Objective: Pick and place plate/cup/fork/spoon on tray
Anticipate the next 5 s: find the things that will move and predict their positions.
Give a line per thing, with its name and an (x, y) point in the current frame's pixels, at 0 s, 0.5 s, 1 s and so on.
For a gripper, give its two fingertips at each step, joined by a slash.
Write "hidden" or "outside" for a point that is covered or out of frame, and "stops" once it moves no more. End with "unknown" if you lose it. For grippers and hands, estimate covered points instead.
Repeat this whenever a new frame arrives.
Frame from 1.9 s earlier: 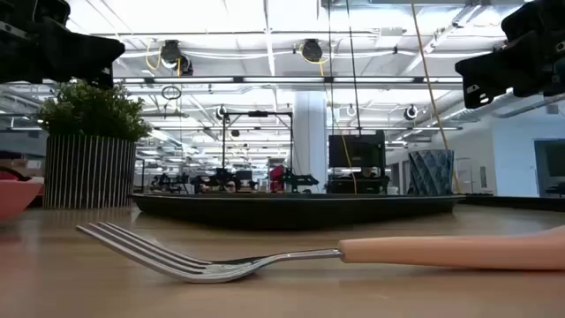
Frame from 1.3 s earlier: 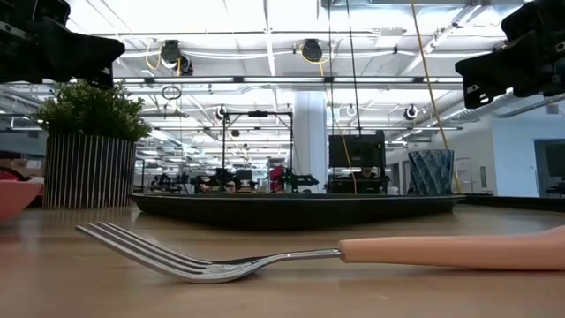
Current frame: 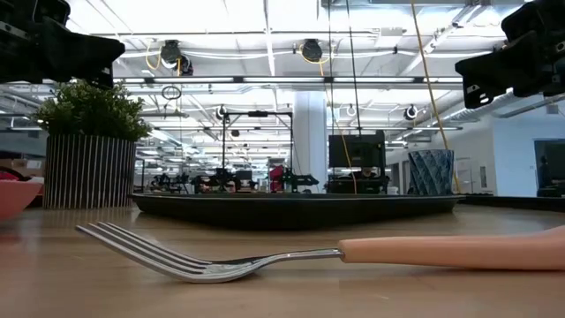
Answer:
robot's left gripper: (123, 48)/(119, 45) (123, 48)/(119, 45) (123, 37)/(119, 35) (123, 16)/(120, 14) (144, 59)/(141, 57) (168, 52)/(167, 50) (213, 80)/(212, 80) (195, 64)/(191, 64) (118, 119)/(103, 119) (87, 159)/(35, 158) (64, 201)/(6, 203)
robot's right gripper: (459, 83)/(459, 83) (459, 80)/(459, 80) (458, 37)/(458, 37) (452, 38)/(452, 38) (442, 68)/(442, 68) (430, 61)/(430, 61) (423, 80)/(423, 80) (415, 77)/(415, 77) (418, 77)/(417, 79) (420, 88)/(417, 91) (418, 89)/(416, 92)

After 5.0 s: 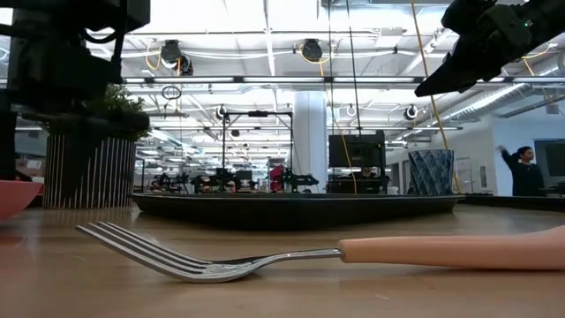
orange plate: (18, 199) (25, 183) (79, 172) (154, 139) (232, 145) (271, 164) (291, 178) (294, 184) (291, 188) (294, 189) (298, 190)
robot's left gripper: (64, 201)/(6, 203) (31, 198)/(27, 198) (146, 146)/(146, 146) (201, 122)/(201, 122) (237, 119)/(237, 119) (276, 146)/(276, 146) (286, 164)/(286, 164) (286, 164)/(287, 164) (286, 150)/(285, 154) (309, 70)/(310, 69) (318, 45)/(320, 41)
robot's right gripper: (418, 89)/(416, 92) (414, 91)/(414, 92) (411, 85)/(410, 87) (411, 85)/(410, 87) (411, 85)/(411, 87) (413, 88)/(412, 90) (418, 97)/(418, 99) (418, 97)/(418, 100) (421, 101)/(421, 103) (421, 102)/(420, 103) (443, 128)/(443, 129)

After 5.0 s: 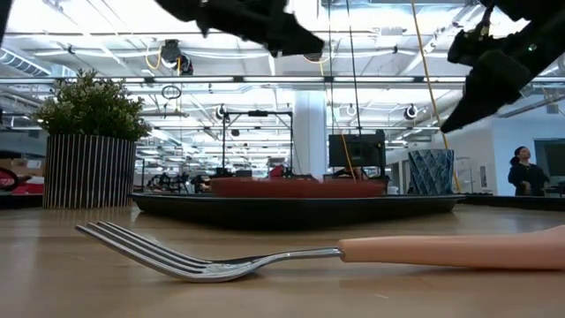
blue patterned cup: (432, 176) (432, 176) (432, 176) (432, 176) (432, 176) (432, 176) (432, 176) (434, 176) (435, 169) (387, 136) (336, 116)
robot's left gripper: (318, 45)/(320, 41) (294, 7)/(295, 2) (271, 26)/(270, 21) (262, 38)/(261, 35) outside outside outside outside outside outside outside
robot's right gripper: (443, 128)/(443, 129) (402, 75)/(403, 77) (362, 82)/(365, 82) (369, 94)/(373, 95) (405, 114)/(409, 113) (418, 125)/(422, 125) (411, 135)/(420, 133) (418, 160)/(428, 156) (436, 174)/(438, 173) (402, 149)/(402, 149) (329, 105)/(329, 105)

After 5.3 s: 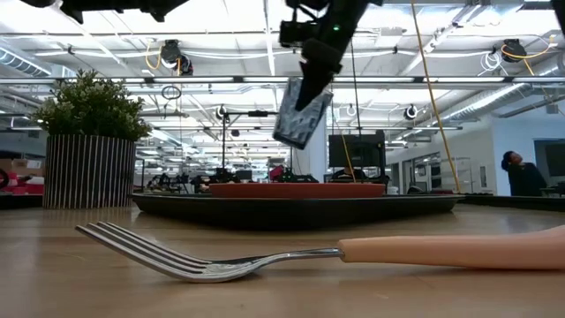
blue patterned cup: (302, 114) (311, 139) (284, 130) (249, 114) (307, 146) (322, 164) (322, 169) (322, 170) (321, 173) (317, 175) (316, 175)
robot's right gripper: (299, 109)/(299, 109) (306, 135)/(306, 135) (286, 132)/(286, 132) (249, 107)/(249, 107) (299, 138)/(299, 138) (318, 164)/(318, 164) (313, 164)/(313, 164) (314, 164)/(315, 165) (313, 164)/(315, 165) (298, 143)/(301, 144) (316, 129)/(319, 131)

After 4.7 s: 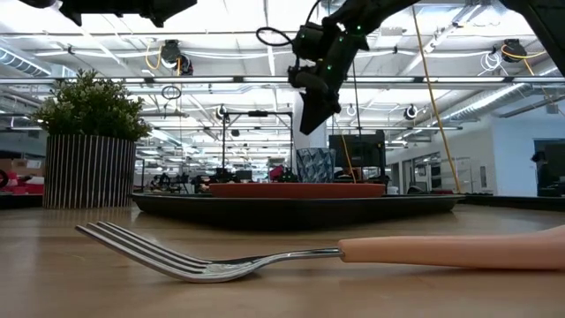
orange plate: (297, 192) (297, 192) (297, 192) (297, 192) (297, 192) (298, 192) (293, 192) (288, 193) stops
blue patterned cup: (316, 175) (316, 175) (316, 175) (316, 175) (316, 175) (322, 175) (332, 174) (344, 173) (348, 173) stops
robot's right gripper: (301, 132)/(304, 134) (352, 138)/(356, 138) (394, 155)/(398, 154) (401, 187)/(405, 186) (398, 193)/(403, 193) (416, 199)/(421, 198) (429, 198)/(437, 198) (448, 199)/(456, 199) (454, 185)/(465, 187) (445, 179)/(455, 180) (451, 210)/(463, 211)

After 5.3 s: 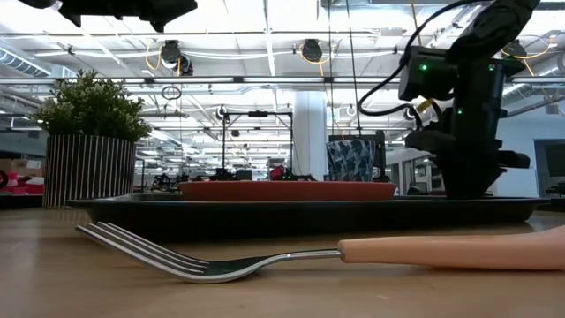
orange plate: (288, 193) (283, 193) (278, 191) (276, 188) (275, 188) (275, 189) (275, 189) (276, 189) (276, 189) (278, 191) (281, 193)
blue patterned cup: (351, 173) (353, 173) (355, 171) (355, 170) (359, 170) (367, 170) (371, 170) (373, 170) (374, 170) stops
black tray: (305, 216) (300, 217) (293, 216) (287, 214) (288, 212) (295, 208) (299, 207) (300, 207) (301, 208) (306, 210) (313, 213)
robot's right gripper: (460, 213)/(467, 214) (471, 215)/(477, 216) (468, 208)/(474, 209) (467, 202)/(473, 204) (474, 203)/(479, 204) (473, 202)/(477, 203) (473, 202)/(479, 203) (480, 202)/(486, 204) (483, 203)/(488, 204) (482, 203)/(491, 205) (477, 202)/(491, 205)

